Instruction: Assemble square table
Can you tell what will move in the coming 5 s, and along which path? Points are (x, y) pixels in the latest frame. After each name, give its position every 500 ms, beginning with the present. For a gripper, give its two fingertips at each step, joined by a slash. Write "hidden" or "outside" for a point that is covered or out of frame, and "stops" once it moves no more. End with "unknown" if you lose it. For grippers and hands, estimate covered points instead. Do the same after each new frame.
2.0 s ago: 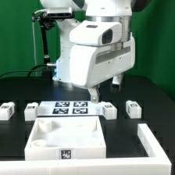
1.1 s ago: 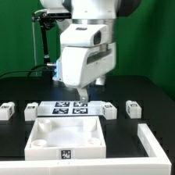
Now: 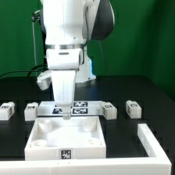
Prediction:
white square tabletop: (66, 138) (66, 138) (66, 138) (63, 138) (64, 139) (86, 143) (105, 145) (110, 145) stops
gripper: (66, 116)/(67, 108) (74, 127)/(75, 116) (78, 126)/(79, 118) (78, 122)/(78, 121) (78, 122)/(78, 121) (97, 126)/(97, 125) (111, 128)/(111, 127) (116, 127)/(116, 126) (116, 129)/(115, 122) (110, 112)/(111, 103) (112, 102)/(118, 95)

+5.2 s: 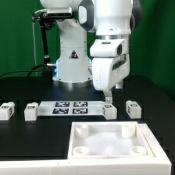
white table leg: (133, 109) (133, 109) (133, 109) (133, 109) (133, 109) (133, 109) (133, 109) (134, 109) (134, 109) (134, 105) (134, 97)
gripper: (111, 102)/(118, 95) (108, 101)/(125, 96) (112, 102)/(135, 99) (128, 106)/(152, 104) (126, 106)/(149, 104) (124, 104)/(147, 104) (124, 109)/(146, 106) (124, 110)/(146, 108) (129, 110)/(142, 110) (130, 107)/(140, 107) (127, 90)/(138, 89)

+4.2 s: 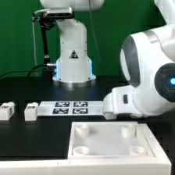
white table leg: (134, 109) (134, 101) (134, 93) (134, 90) (134, 91) (132, 98) (134, 107) (138, 113) (142, 121) (143, 126) (143, 130)
gripper: (131, 110)/(140, 110) (128, 97)/(138, 96) (128, 92)/(139, 91) (129, 84)/(140, 82) (129, 90)/(140, 87) (126, 95)/(138, 92) (129, 103)/(141, 101) (134, 108)/(147, 106) (136, 116)/(149, 113) (135, 121)/(148, 118) (135, 125)/(148, 122)

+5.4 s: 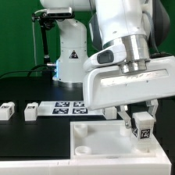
gripper: (134, 128)/(147, 125) (130, 129)/(150, 125) (126, 121)/(156, 116) (127, 116)/(158, 110) (126, 117)/(156, 109) (126, 118)/(154, 110) (120, 122)/(149, 115) (132, 122)/(145, 119) (132, 122)/(145, 119) (131, 120)/(146, 121) (133, 120)/(147, 122)

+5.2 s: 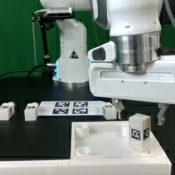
gripper: (129, 119)/(153, 122) (125, 122)/(159, 121) (127, 127)/(155, 120) (131, 127)/(151, 119) (136, 125)/(147, 121) (133, 124)/(148, 123) (132, 123)/(147, 124) (135, 122)/(144, 125) (133, 121)/(148, 127) (129, 122)/(158, 126) (125, 125)/(159, 123)

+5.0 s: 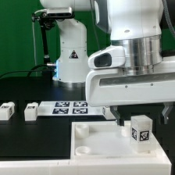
gripper: (125, 125)/(159, 123) (127, 127)/(154, 121) (134, 125)/(148, 123) (132, 125)/(147, 124) (133, 124)/(144, 126) (133, 123)/(145, 127) (125, 123)/(155, 127) (122, 127)/(156, 125) (126, 130)/(154, 124) (133, 129)/(146, 125) (133, 128)/(148, 127)

